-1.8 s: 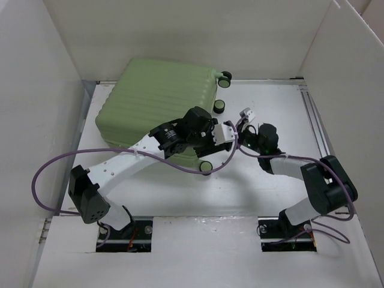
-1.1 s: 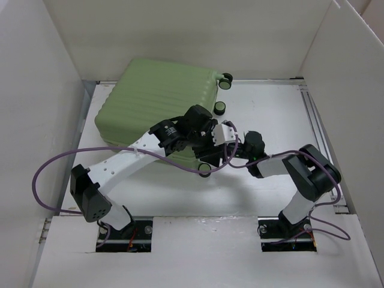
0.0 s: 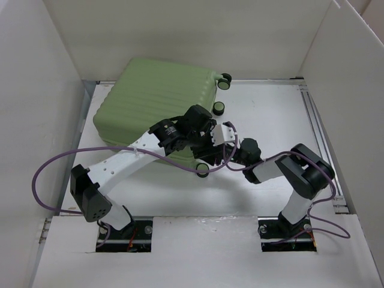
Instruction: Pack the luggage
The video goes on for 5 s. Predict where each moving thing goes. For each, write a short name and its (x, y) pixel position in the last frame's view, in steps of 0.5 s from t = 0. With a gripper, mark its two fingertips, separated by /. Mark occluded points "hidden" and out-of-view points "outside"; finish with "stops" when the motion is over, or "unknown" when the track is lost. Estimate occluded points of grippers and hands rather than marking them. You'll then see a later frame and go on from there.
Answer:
robot's left gripper: (206, 138)/(209, 151) (206, 138)/(209, 151) (206, 138)/(208, 151) (205, 140)/(208, 152) (205, 141)/(207, 153) (205, 141)/(207, 153) (204, 141)/(206, 153) (204, 142)/(206, 154) (205, 144)/(205, 156) (205, 142)/(206, 154) (204, 137)/(205, 163)
robot's right gripper: (196, 154)/(197, 152) (198, 153)/(198, 152) (197, 154)/(202, 150) (197, 155)/(204, 150) (195, 155)/(198, 152) (197, 153)/(197, 153) (203, 141)/(203, 141) (213, 116)/(213, 116) (217, 100)/(217, 100) (215, 95)/(215, 95) (217, 94)/(217, 94)

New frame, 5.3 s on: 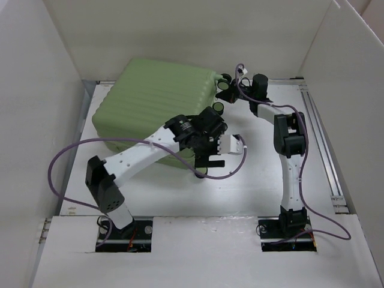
green hard-shell suitcase: (158, 112) (158, 112) (153, 111) (151, 110) (157, 110) (171, 111) (185, 111) (195, 111) (198, 109) stops
robot's left gripper: (209, 140)/(208, 164) (203, 147)/(200, 164) (187, 152)/(184, 169) (162, 120)/(177, 145) (94, 135)/(96, 135) (88, 148)/(92, 147) (119, 98)/(124, 99) (129, 71)/(146, 82) (158, 134)/(164, 159) (152, 132)/(163, 153) (157, 147)/(162, 155)
robot's right gripper: (217, 95)/(217, 95) (219, 97)/(219, 97) (218, 97)/(218, 97) (215, 99)/(215, 99) (216, 100)/(216, 100) (217, 107)/(217, 107) (216, 149)/(216, 149) (190, 174)/(190, 174) (176, 162)/(176, 162) (175, 160)/(175, 160) (185, 161)/(185, 161)

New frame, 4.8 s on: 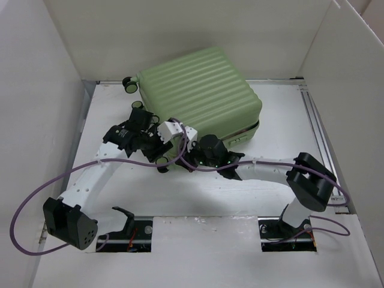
green hard-shell suitcase: (198, 107) (198, 106) (198, 104) (199, 102) (199, 101) (200, 100) (196, 100) (185, 105) (167, 113) (148, 121) (144, 123)
robot's left gripper: (157, 146)/(162, 156) (157, 146)/(162, 155) (158, 144)/(163, 152) (162, 139)/(167, 148) (163, 141)/(169, 149) (165, 138)/(170, 147) (154, 128)/(168, 144) (148, 109)/(164, 130) (181, 124)/(190, 149) (189, 126)/(196, 142) (190, 125)/(198, 142)
robot's right gripper: (177, 160)/(177, 160) (216, 146)/(216, 146) (249, 129)/(249, 129) (257, 118)/(257, 118) (266, 115)/(266, 115) (266, 104)/(266, 104) (259, 101)/(259, 101) (241, 126)/(241, 126) (200, 170)/(200, 170) (200, 158)/(200, 158) (209, 146)/(213, 138)

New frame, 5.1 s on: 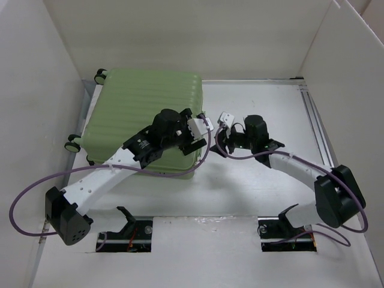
robot's left gripper: (190, 124)/(198, 142) (187, 129)/(195, 148) (186, 129)/(194, 149) (186, 130)/(193, 148) (186, 130)/(193, 148) (186, 131)/(193, 148) (189, 139)/(189, 140) (183, 138)/(184, 140) (179, 174)/(178, 185) (124, 135)/(137, 161) (146, 115)/(163, 137)
robot's right gripper: (209, 148)/(214, 138) (200, 163)/(200, 151) (195, 165)/(195, 160) (196, 168)/(196, 164) (195, 172)/(196, 165) (193, 169)/(193, 165) (196, 168)/(196, 168) (209, 158)/(209, 158) (210, 155)/(210, 155) (209, 155)/(209, 155) (205, 154)/(205, 154)

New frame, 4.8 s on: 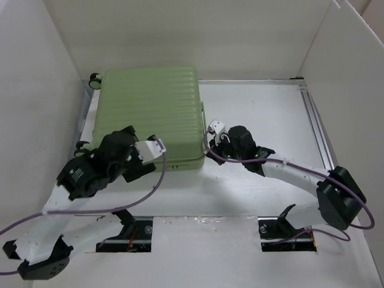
green hard-shell suitcase: (148, 120) (148, 120) (148, 120) (148, 120) (148, 119) (149, 117) (151, 111) (153, 106) (153, 102) stops
robot's left gripper: (125, 139)/(139, 164) (115, 100)/(136, 119) (61, 131)/(82, 147) (79, 133)/(91, 155) (82, 133)/(88, 157) (87, 138)/(89, 149) (92, 134)/(95, 144) (100, 132)/(103, 142) (104, 129)/(109, 139) (101, 123)/(112, 143) (110, 133)/(115, 143)
robot's right gripper: (206, 154)/(206, 154) (206, 154)/(206, 154) (205, 154)/(205, 154) (205, 154)/(205, 154) (204, 153)/(204, 153) (207, 149)/(207, 149) (214, 136)/(214, 136) (215, 123)/(215, 123) (212, 111)/(212, 111) (211, 112)/(211, 112) (216, 110)/(216, 110)

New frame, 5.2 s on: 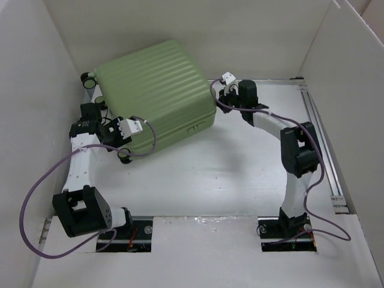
green hard-shell suitcase: (154, 98) (154, 98) (154, 99) (146, 109) (132, 135) (132, 138) (136, 135) (138, 134) (157, 126) (162, 122) (165, 123)
robot's left gripper: (117, 135)/(120, 144) (119, 135)/(122, 144) (120, 136)/(123, 145) (98, 109)/(119, 123) (82, 110)/(108, 115) (155, 118)/(167, 141) (82, 132)/(84, 132) (50, 179)/(51, 179) (78, 119)/(82, 119) (134, 83)/(146, 91) (172, 146)/(176, 157)
robot's right gripper: (216, 102)/(216, 102) (206, 92)/(206, 92) (196, 83)/(196, 83) (195, 103)/(195, 103) (173, 169)/(173, 169) (181, 163)/(181, 163) (190, 153)/(190, 153) (192, 151)/(192, 151) (193, 156)/(193, 156) (177, 165)/(177, 165) (192, 167)/(192, 167)

